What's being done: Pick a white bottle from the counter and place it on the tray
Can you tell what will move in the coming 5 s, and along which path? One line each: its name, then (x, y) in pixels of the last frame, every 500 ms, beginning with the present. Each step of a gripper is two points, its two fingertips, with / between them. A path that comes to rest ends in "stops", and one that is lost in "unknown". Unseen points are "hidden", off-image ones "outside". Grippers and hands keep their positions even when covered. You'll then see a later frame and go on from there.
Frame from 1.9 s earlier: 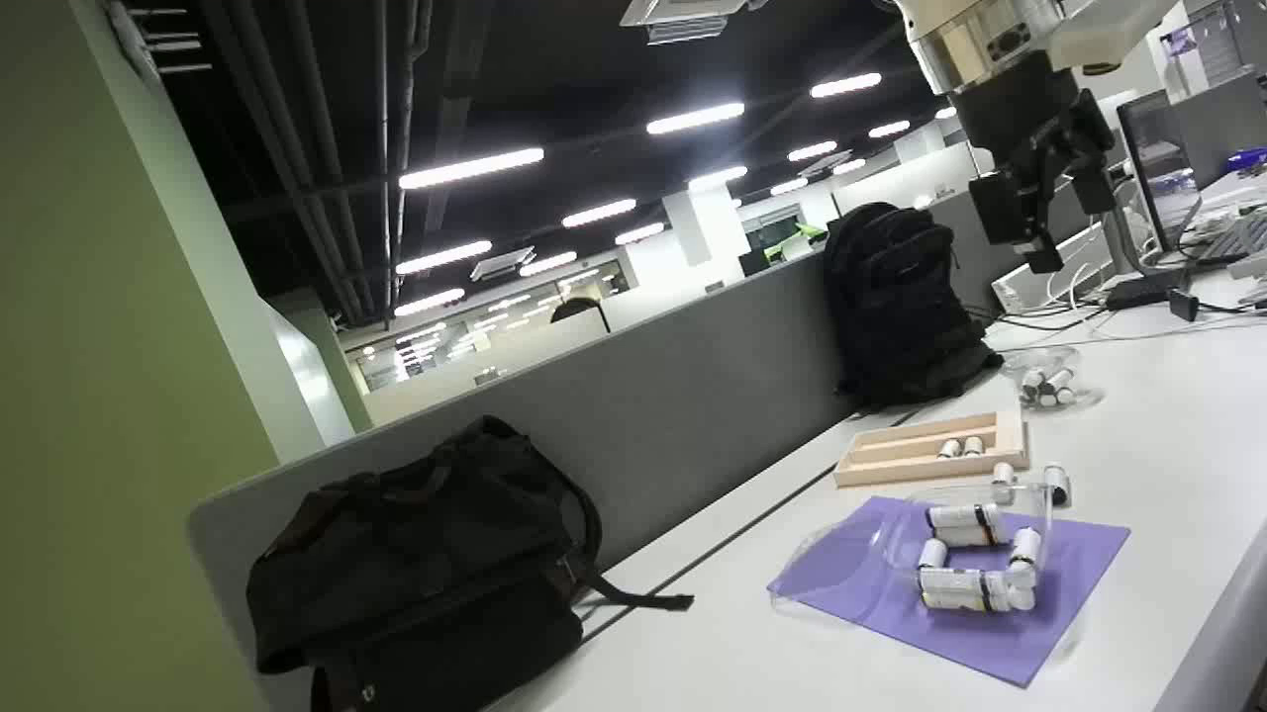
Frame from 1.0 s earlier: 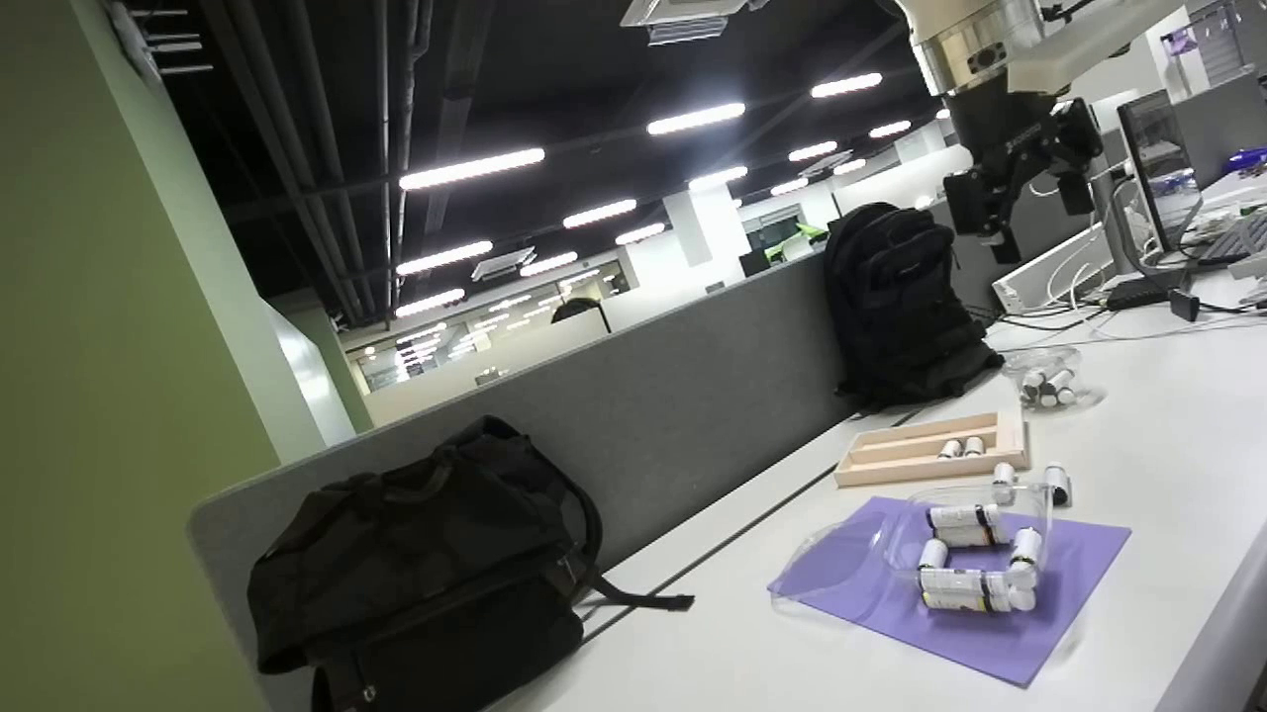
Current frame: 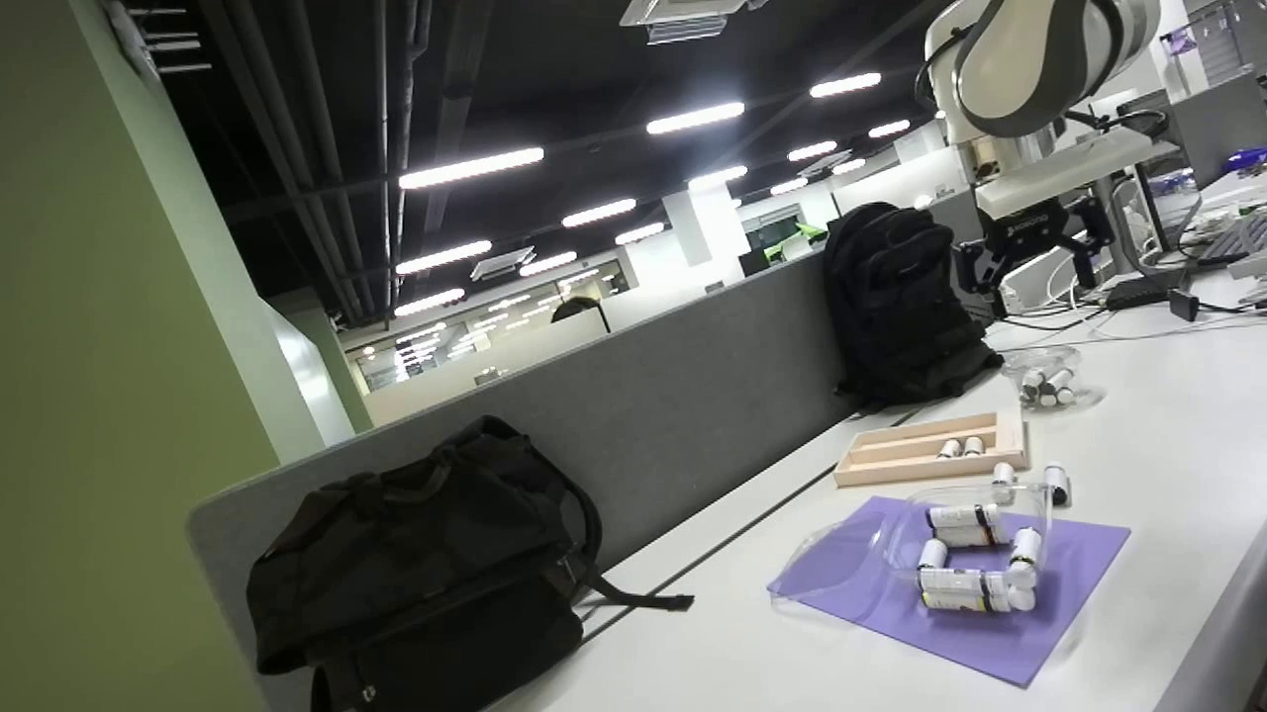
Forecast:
white bottle with black cap: (1057, 485) (1057, 485) (1057, 485) (1057, 485) (1057, 485) (1058, 476) (1061, 426) (1063, 360) (1058, 362) (1017, 383) (956, 429)
gripper: (1081, 285)/(1003, 313) (1084, 332)/(1002, 346) (1099, 401)/(1015, 409) (1107, 435)/(1026, 442) (1093, 477)/(1023, 482) (1073, 482)/(1037, 485) (1066, 410)/(1037, 417) (1065, 353)/(1041, 366) (1064, 354)/(1040, 367) (1017, 397)/(999, 409) (945, 427)/(938, 440)

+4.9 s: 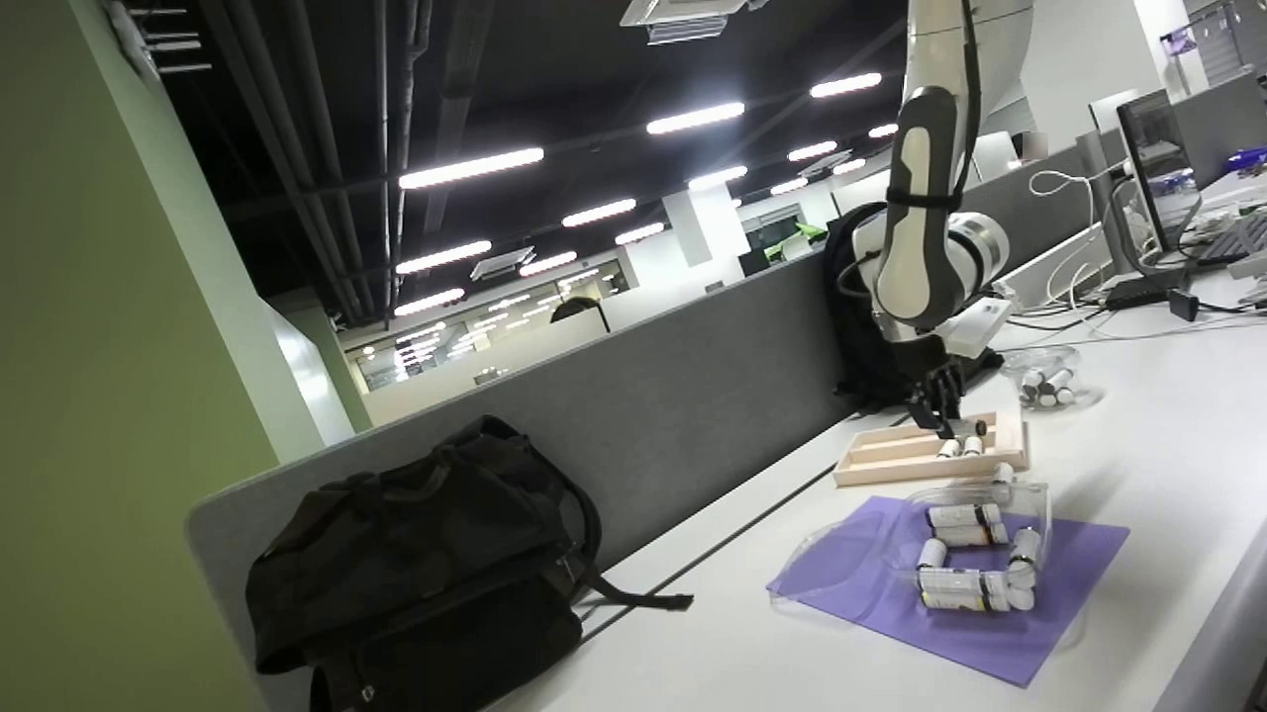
white bottle with black cap: (960, 429) (928, 431) (928, 431) (910, 426) (891, 421) (885, 423) (890, 427) (896, 427) (893, 434) (870, 445) (858, 449)
gripper: (952, 426)/(944, 439) (920, 431)/(919, 443) (920, 432)/(919, 445) (899, 423)/(906, 434) (885, 427)/(899, 433) (880, 432)/(898, 431) (886, 438)/(905, 434) (893, 438)/(911, 433) (891, 448)/(909, 443) (874, 462)/(893, 456) (852, 468)/(871, 463)

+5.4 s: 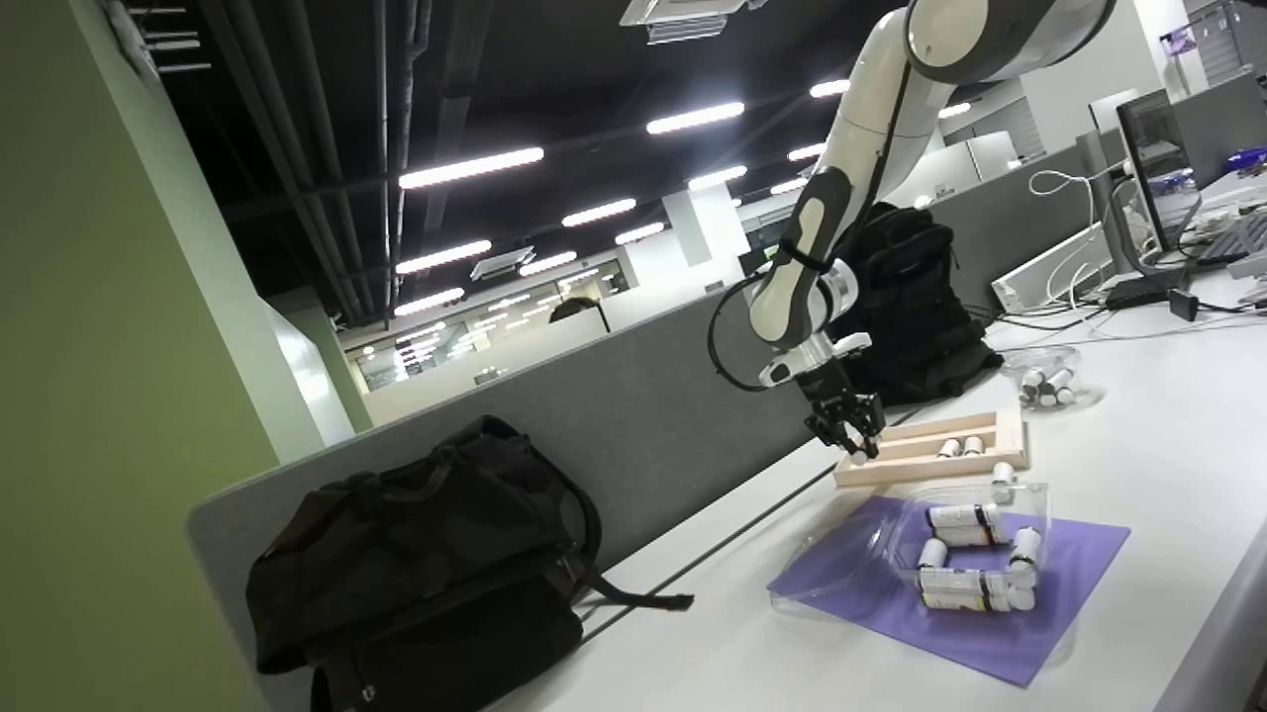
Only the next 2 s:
white bottle with black cap: (859, 447) (876, 437) (895, 437) (907, 445) (913, 449)
gripper: (859, 460)/(878, 455) (875, 450)/(893, 446) (892, 450)/(911, 447) (905, 456)/(924, 453) (912, 458)/(930, 454)

